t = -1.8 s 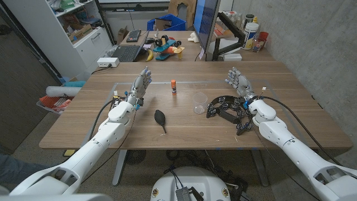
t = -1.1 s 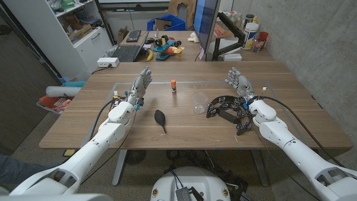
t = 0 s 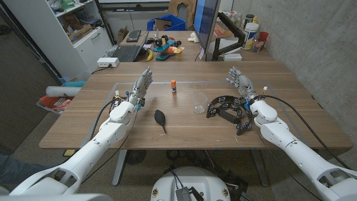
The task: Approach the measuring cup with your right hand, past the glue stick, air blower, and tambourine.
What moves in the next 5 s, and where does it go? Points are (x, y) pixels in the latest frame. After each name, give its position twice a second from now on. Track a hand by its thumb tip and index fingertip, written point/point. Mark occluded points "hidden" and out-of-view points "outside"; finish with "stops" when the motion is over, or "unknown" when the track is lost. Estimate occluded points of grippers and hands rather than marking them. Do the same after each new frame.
right robot hand: (233, 72)/(233, 67) (231, 71)/(231, 66) (229, 71)/(230, 66) (226, 70)/(227, 65) (223, 70)/(224, 65) (218, 68)/(219, 64) (215, 66)/(216, 63) (213, 64)/(212, 60) (210, 63)/(208, 59) (208, 65)/(206, 59) (205, 66)/(203, 59)

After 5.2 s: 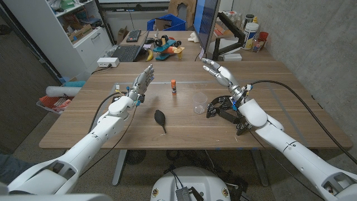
right robot hand: (204, 66)/(201, 59) (201, 68)/(199, 59) (197, 70)/(196, 60) (194, 73)/(193, 62) (191, 76)/(190, 63) (188, 79)/(188, 66) (186, 81)/(186, 68) (186, 84)/(185, 70) (185, 86)/(184, 73) (184, 89)/(184, 75) (184, 90)/(184, 77)

